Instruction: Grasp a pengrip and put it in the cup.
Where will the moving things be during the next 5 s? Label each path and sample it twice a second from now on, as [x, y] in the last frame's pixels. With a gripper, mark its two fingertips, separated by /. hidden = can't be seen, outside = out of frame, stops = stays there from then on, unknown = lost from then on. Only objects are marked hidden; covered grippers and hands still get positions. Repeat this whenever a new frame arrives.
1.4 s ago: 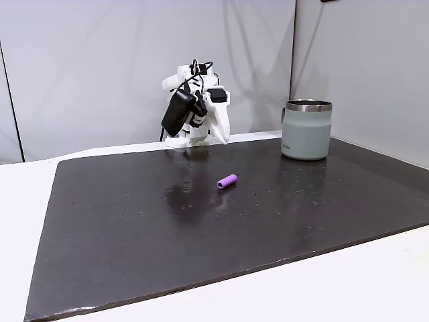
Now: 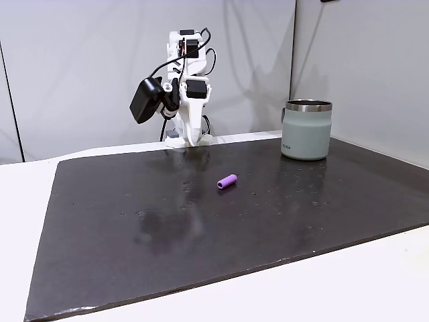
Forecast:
purple pen grip: [227, 181] [227, 181] [227, 181] [227, 181] [227, 181] [227, 181] [220, 178] [230, 155] [264, 121] [303, 85] [311, 85]
white robot gripper: [193, 146]/[195, 146] [185, 173]/[187, 174] [186, 181]/[188, 181] [196, 180]/[204, 179] [209, 178]/[225, 177] [215, 180]/[233, 181] [215, 177]/[224, 179] [226, 154]/[234, 155] [261, 121]/[268, 121] [300, 86]/[307, 85] [307, 86]/[315, 84]

